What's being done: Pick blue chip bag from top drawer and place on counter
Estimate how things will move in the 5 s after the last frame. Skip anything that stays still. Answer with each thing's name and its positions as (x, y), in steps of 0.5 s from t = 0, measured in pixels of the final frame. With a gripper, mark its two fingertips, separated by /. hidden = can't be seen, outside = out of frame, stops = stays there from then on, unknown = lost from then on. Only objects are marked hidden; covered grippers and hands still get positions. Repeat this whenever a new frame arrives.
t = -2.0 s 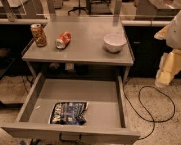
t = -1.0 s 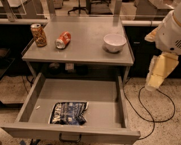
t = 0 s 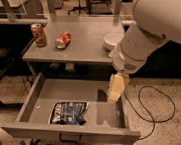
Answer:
robot gripper: (112, 101)/(109, 55) (107, 103)/(106, 59) (92, 109)/(94, 69) (87, 112)/(89, 73) (84, 114)/(86, 77) (80, 115)/(82, 80) (76, 116)/(79, 82) (73, 114)/(76, 83) (73, 115)/(76, 84) (73, 116)/(76, 86) (73, 118)/(76, 89)

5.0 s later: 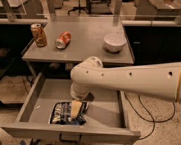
blue chip bag: (68, 114) (68, 114) (68, 114) (68, 114) (68, 114) (68, 113) (68, 114) (68, 113) (68, 112) (68, 103) (68, 97)
robot gripper: (73, 118)/(76, 89) (73, 121)/(76, 92) (73, 123)/(76, 95) (73, 125)/(76, 98) (73, 125)/(76, 100) (73, 122)/(75, 106) (73, 118)/(75, 112) (73, 116)/(75, 111) (74, 114)/(75, 109) (73, 106)/(75, 101) (74, 102)/(76, 97)

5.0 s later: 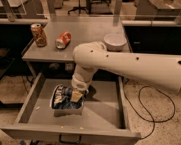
blue chip bag: (68, 97) (71, 89) (77, 77) (77, 68) (77, 60) (77, 53) (77, 51) (80, 44) (82, 40) (83, 39) (84, 41)
robot gripper: (74, 102)/(76, 97) (77, 94)/(78, 88) (82, 83)/(84, 78) (82, 74)/(84, 69) (82, 66)/(84, 61) (82, 59)/(84, 54) (82, 57)/(83, 52) (84, 49)/(85, 44) (85, 44)/(86, 40) (86, 43)/(87, 39) (87, 45)/(88, 40)

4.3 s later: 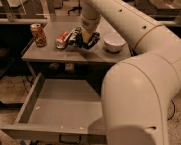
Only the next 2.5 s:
blue chip bag: (83, 39) (84, 40) (84, 42) (85, 43) stops
robot gripper: (85, 43)/(87, 39) (86, 44)/(88, 40) (88, 46)/(89, 41) (88, 47)/(89, 42) (88, 47)/(89, 42) (88, 49)/(90, 40)

